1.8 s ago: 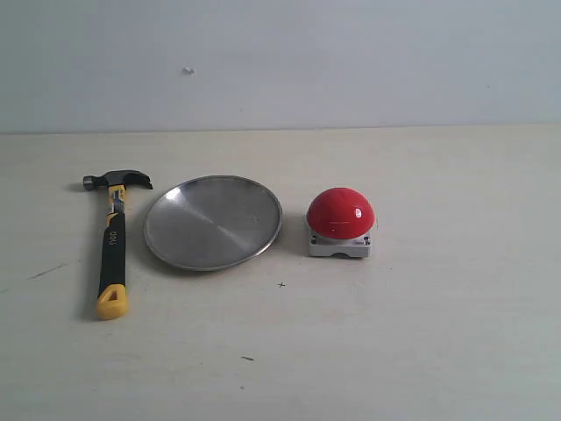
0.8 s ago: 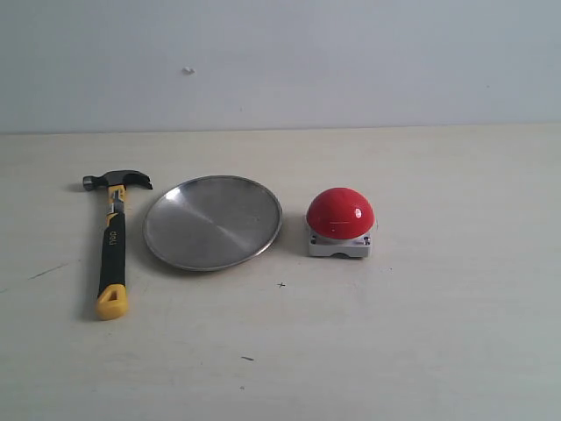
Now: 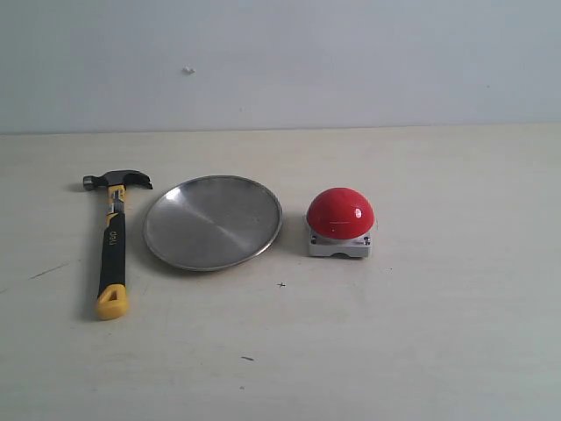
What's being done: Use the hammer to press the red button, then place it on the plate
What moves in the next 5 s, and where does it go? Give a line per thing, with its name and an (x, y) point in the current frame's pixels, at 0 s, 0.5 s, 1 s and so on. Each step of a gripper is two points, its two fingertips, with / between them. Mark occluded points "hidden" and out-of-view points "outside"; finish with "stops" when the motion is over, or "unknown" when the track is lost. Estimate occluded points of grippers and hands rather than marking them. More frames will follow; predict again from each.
robot's left gripper: outside outside outside outside (31, 196)/(69, 187) (48, 189)/(85, 182) (78, 192)/(120, 184) (91, 202)/(131, 194) (93, 204)/(133, 196) (94, 210)/(133, 203) (93, 211)/(133, 203)

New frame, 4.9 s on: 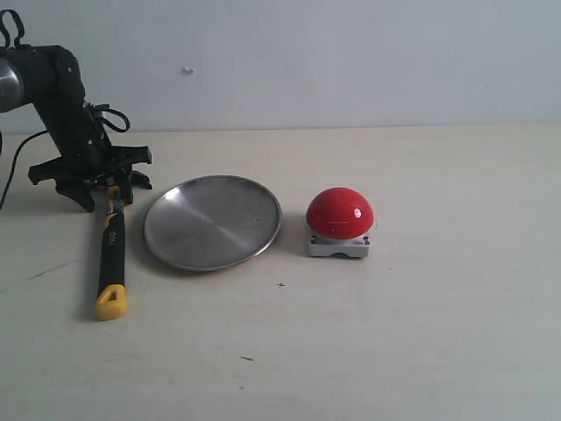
black and yellow hammer: (114, 241) (114, 241) (114, 241) (114, 241) (114, 241) (104, 241) (93, 242) (104, 213) (112, 214) (118, 224) (191, 248)
robot's left gripper: (94, 211)/(133, 203) (96, 206)/(134, 199) (95, 206)/(134, 200) (96, 207)/(135, 201) (95, 207)/(135, 202) (102, 208)/(128, 205) (103, 205)/(125, 204) (119, 169)/(140, 167) (132, 148)/(152, 144) (134, 159)/(153, 152) (161, 186)/(176, 176)

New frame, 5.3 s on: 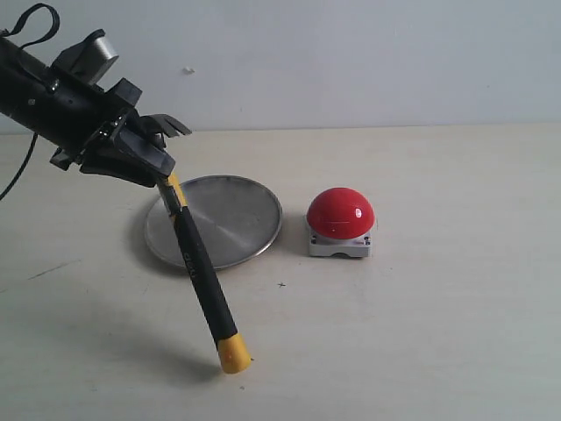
black and yellow hammer: (192, 243) (213, 236) (223, 238) (225, 235) stops
robot's left gripper: (162, 182)/(177, 172) (179, 176)/(191, 165) (187, 179)/(198, 168) (188, 177)/(199, 166) stops
robot's right gripper: outside outside outside outside outside (353, 274)/(382, 259) (271, 284)/(305, 264) (243, 304)/(284, 265) (240, 317)/(282, 282) (218, 316)/(259, 285) (208, 311)/(248, 283)

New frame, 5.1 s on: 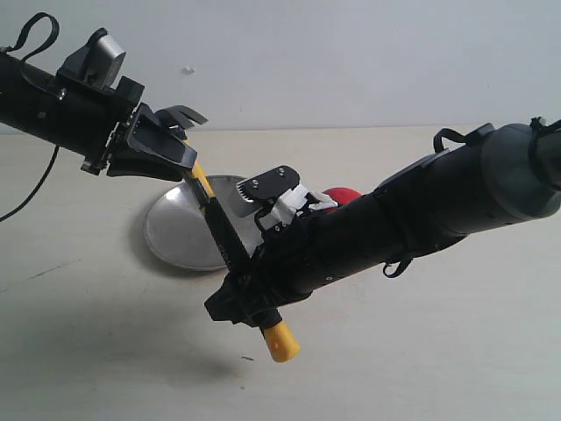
black and yellow hammer: (227, 232) (228, 232) (225, 237) (219, 233) (218, 235) (235, 219) (283, 192) (372, 187) (438, 206) (510, 200) (536, 171)
robot's left gripper: (189, 174)/(200, 163) (189, 175)/(200, 163) (186, 178)/(203, 161) (172, 195)/(193, 182) (171, 196)/(192, 184) (166, 193)/(194, 176) (156, 123)/(157, 122) (142, 137)/(143, 137) (94, 208)/(95, 208) outside outside
robot's right gripper: (207, 311)/(247, 282) (220, 304)/(235, 292) (217, 306)/(232, 295) (214, 291)/(229, 281) (214, 284)/(230, 275) (224, 277)/(240, 268) (277, 225)/(295, 218) (362, 233)/(383, 226) (422, 254)/(445, 247) (485, 260)/(511, 256) (526, 252)/(552, 252)

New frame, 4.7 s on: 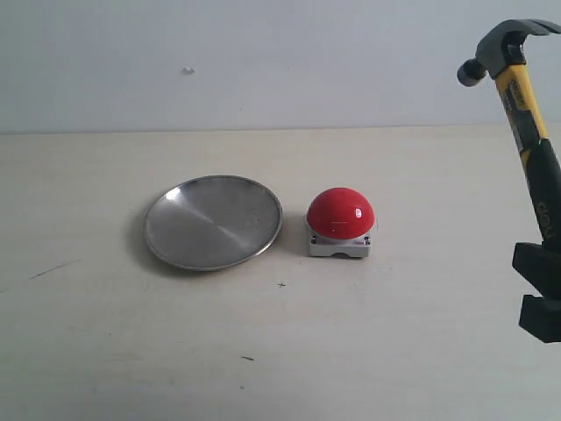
black and yellow hammer: (542, 182) (531, 162) (531, 174) (493, 203) (455, 231) (439, 239) (433, 238) (425, 235) (418, 196) (401, 141) (366, 136)
robot's right gripper: (514, 258)/(540, 255) (508, 213)/(536, 212) (521, 228)/(549, 222) (469, 226)/(495, 227) (417, 296)/(439, 292) (469, 269)/(492, 266) (437, 278)/(460, 276) (400, 264)/(423, 261) (394, 261)/(416, 258) (400, 127)/(424, 126) (408, 280)/(430, 273)

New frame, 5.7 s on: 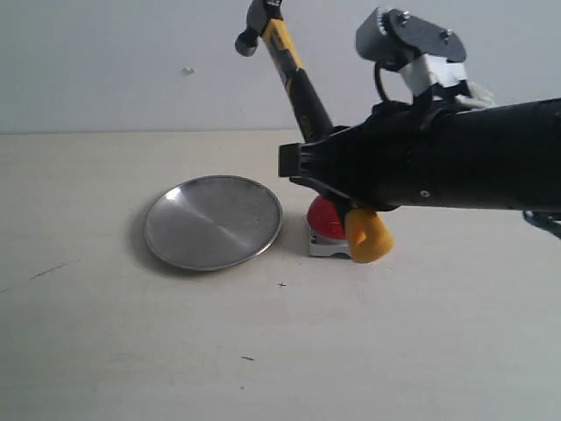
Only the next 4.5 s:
black and yellow hammer: (316, 127) (237, 165) (239, 184) (223, 194) (206, 204) (204, 211) (207, 216) (206, 219) (204, 220) (201, 223)
robot's right gripper: (288, 168)/(310, 170) (242, 195)/(263, 197) (206, 196)/(225, 203) (170, 193)/(188, 202) (178, 225)/(192, 236) (173, 233)/(188, 244) (178, 237)/(192, 248) (170, 235)/(186, 243) (170, 239)/(191, 249) (168, 241)/(197, 253)

